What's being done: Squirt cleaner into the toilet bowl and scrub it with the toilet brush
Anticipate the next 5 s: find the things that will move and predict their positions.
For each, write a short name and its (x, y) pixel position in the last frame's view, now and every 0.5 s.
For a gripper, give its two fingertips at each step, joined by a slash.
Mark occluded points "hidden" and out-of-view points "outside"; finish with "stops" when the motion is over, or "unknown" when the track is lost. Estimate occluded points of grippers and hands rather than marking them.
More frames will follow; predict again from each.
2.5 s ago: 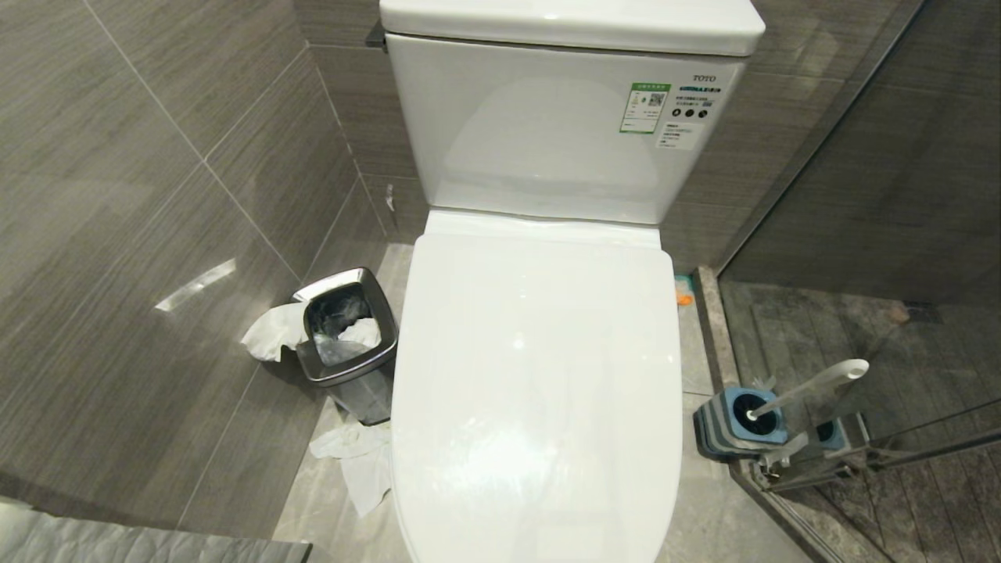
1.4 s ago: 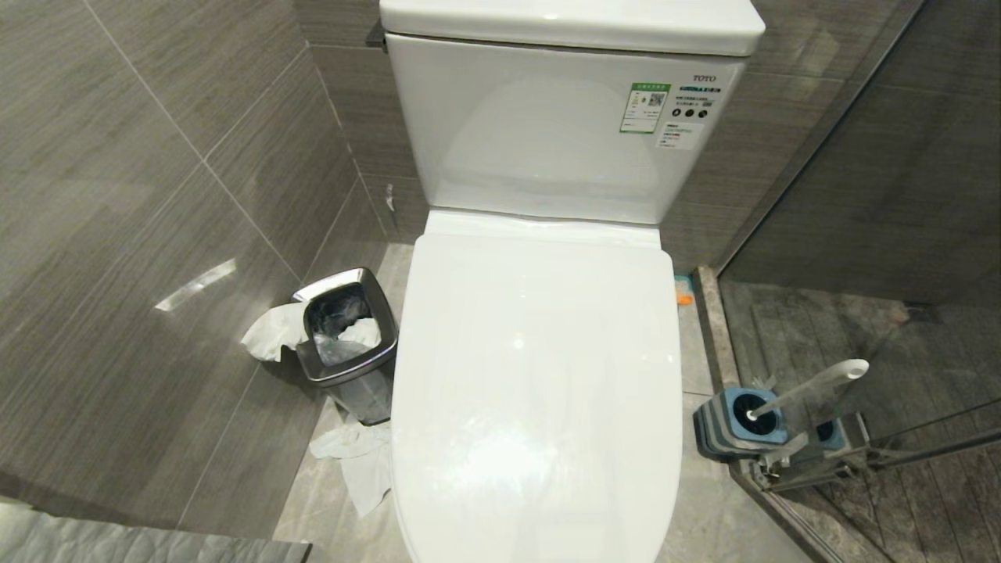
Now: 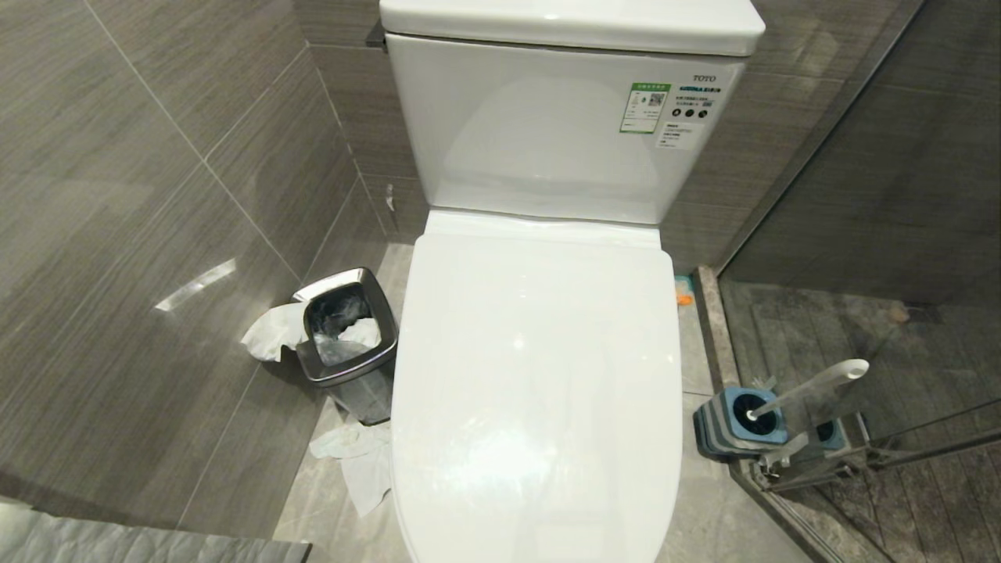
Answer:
left gripper: outside outside outside outside outside outside outside (73, 156)/(72, 170) (218, 226)/(214, 236) (295, 279)/(290, 288) (305, 310)/(300, 318)

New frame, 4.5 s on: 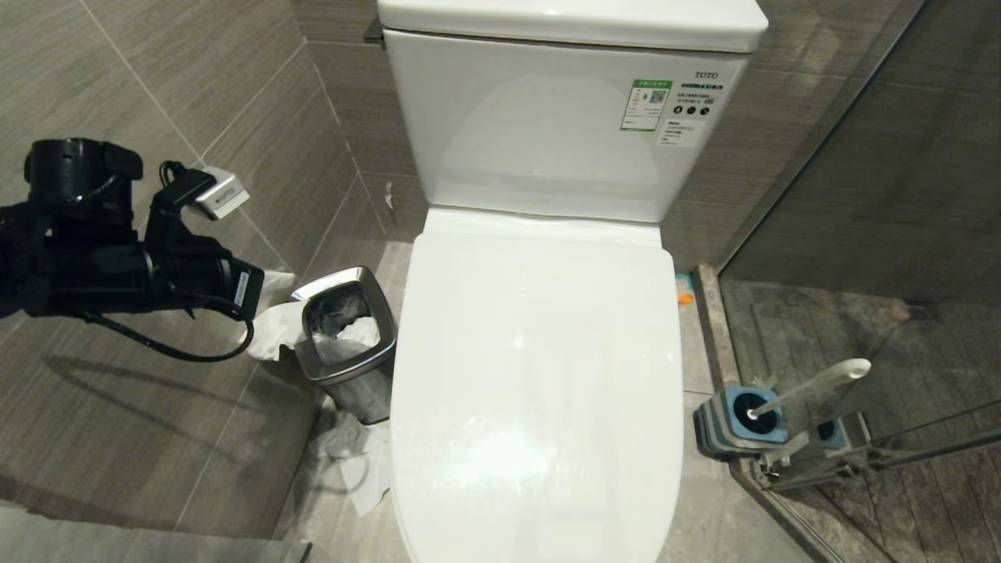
left gripper: (294, 277)/(289, 286) (303, 308)/(299, 316) (327, 335)/(322, 341) (346, 383)/(341, 388) (348, 400)/(343, 404) (348, 414)/(344, 419) (350, 427)/(345, 433) (359, 431)/(354, 446) (364, 446)/(364, 456) (371, 461)/(375, 465) (382, 477)/(385, 475)

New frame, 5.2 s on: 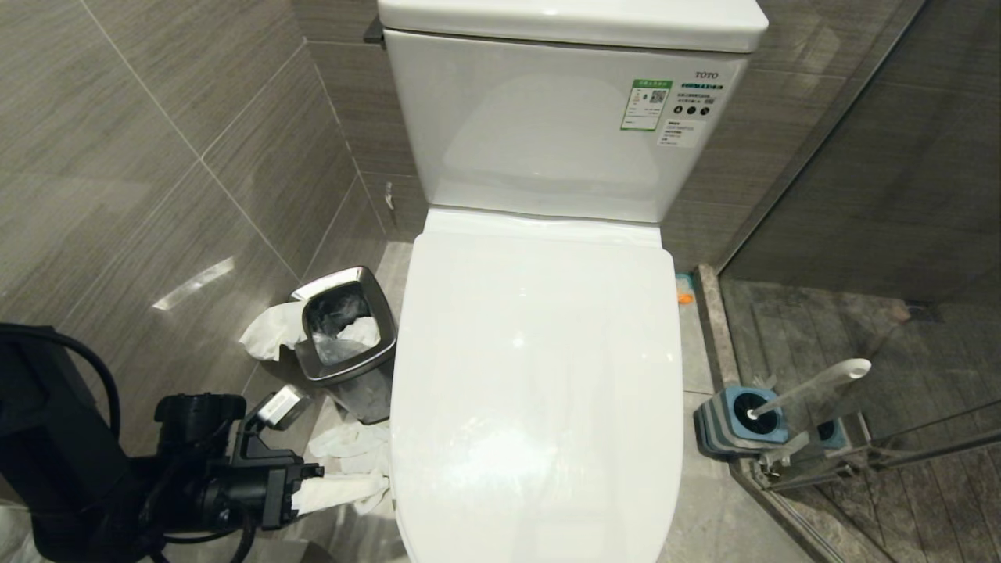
white toilet lid and seat: (536, 410) (536, 410) (536, 410) (538, 411) (541, 412) (544, 412) (551, 402) (563, 331) (575, 242) (578, 187) (576, 149)
left gripper: (386, 483)/(389, 480) (392, 484)/(398, 482) (400, 479)/(410, 480) (405, 483)/(413, 483) (406, 481)/(413, 480) (399, 446)/(408, 454) (388, 361)/(400, 400) (334, 228)/(388, 317) (341, 146)/(402, 261) (377, 97)/(426, 197) (408, 53)/(448, 121)

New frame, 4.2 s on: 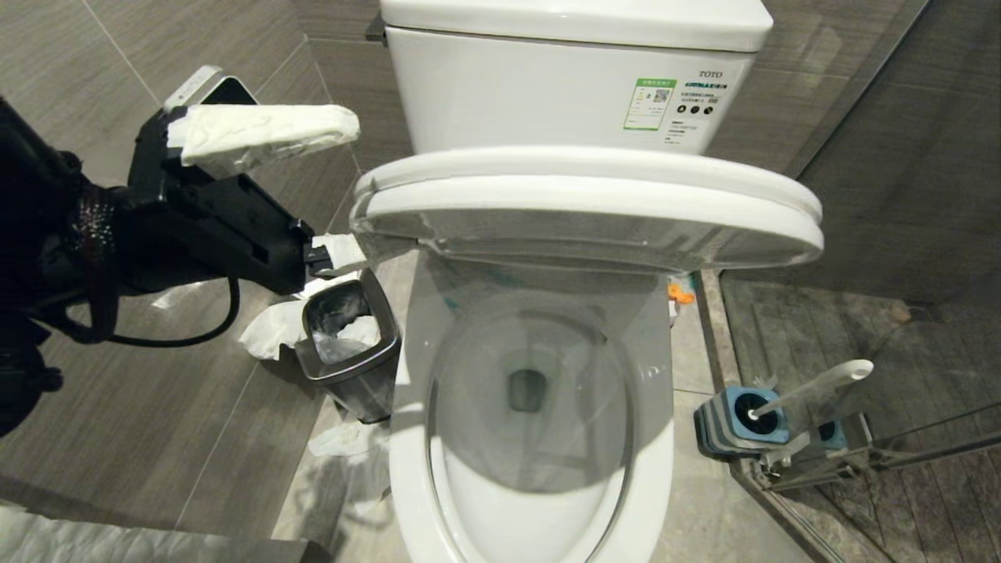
white toilet lid and seat: (579, 210) (577, 172) (575, 134) (573, 98) (570, 88) (567, 90) stops
left gripper: (358, 124)/(413, 242) (389, 79)/(435, 166) (421, 35)/(456, 90) (451, 0)/(474, 24) (474, 24)/(485, 75) (483, 78)/(486, 115) (489, 105)/(486, 134) (466, 65)/(463, 80) (433, 0)/(433, 0) outside outside

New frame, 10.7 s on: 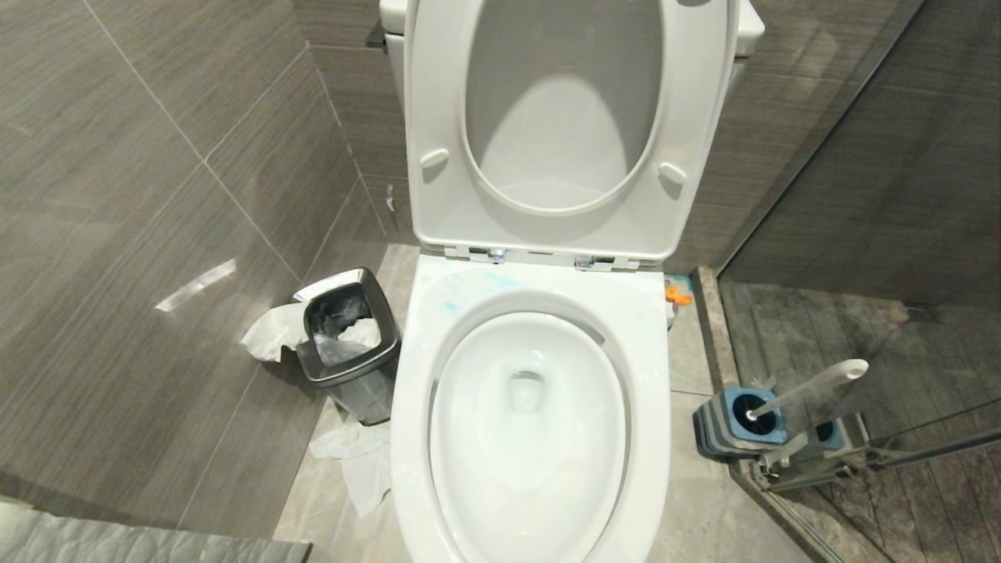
white toilet lid and seat: (565, 97) (565, 97) (565, 97) (565, 97) (565, 97) (565, 97) (565, 96) (566, 93) (576, 72) (586, 53) (599, 36)

